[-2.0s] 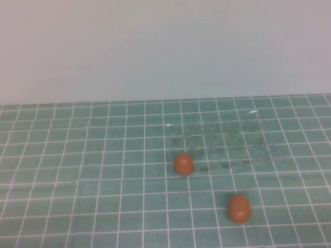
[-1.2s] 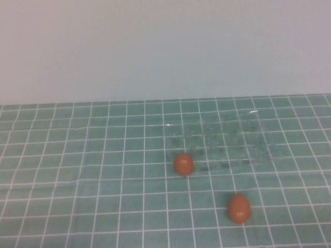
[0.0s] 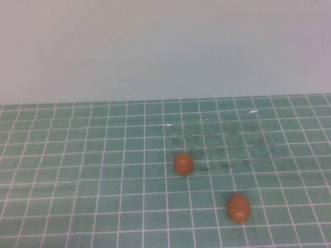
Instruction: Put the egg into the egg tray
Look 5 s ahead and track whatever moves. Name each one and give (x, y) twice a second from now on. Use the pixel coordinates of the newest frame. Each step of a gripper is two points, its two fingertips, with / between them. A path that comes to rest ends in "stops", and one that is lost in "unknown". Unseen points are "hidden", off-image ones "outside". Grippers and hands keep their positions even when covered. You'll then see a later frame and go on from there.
brown egg: (239, 209) (239, 209) (239, 209) (239, 209) (239, 209) (240, 209) (235, 188) (223, 154) (213, 153) (204, 153) (205, 154)
robot's right gripper: outside outside (298, 161)/(298, 161) (264, 187)/(264, 187) (235, 195)/(255, 191) (227, 209)/(249, 204) (227, 198)/(243, 193) (204, 122)/(218, 115) (205, 127)/(220, 117) (195, 156)/(208, 146) (197, 157)/(209, 148)

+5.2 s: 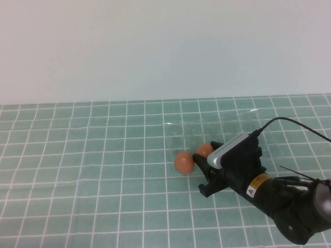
robot's right gripper: (197, 157)/(210, 147) (196, 155)/(211, 145) (197, 162)/(213, 150) (205, 129)/(211, 124) (267, 81)/(268, 81) (281, 85)/(281, 85) outside outside outside stops

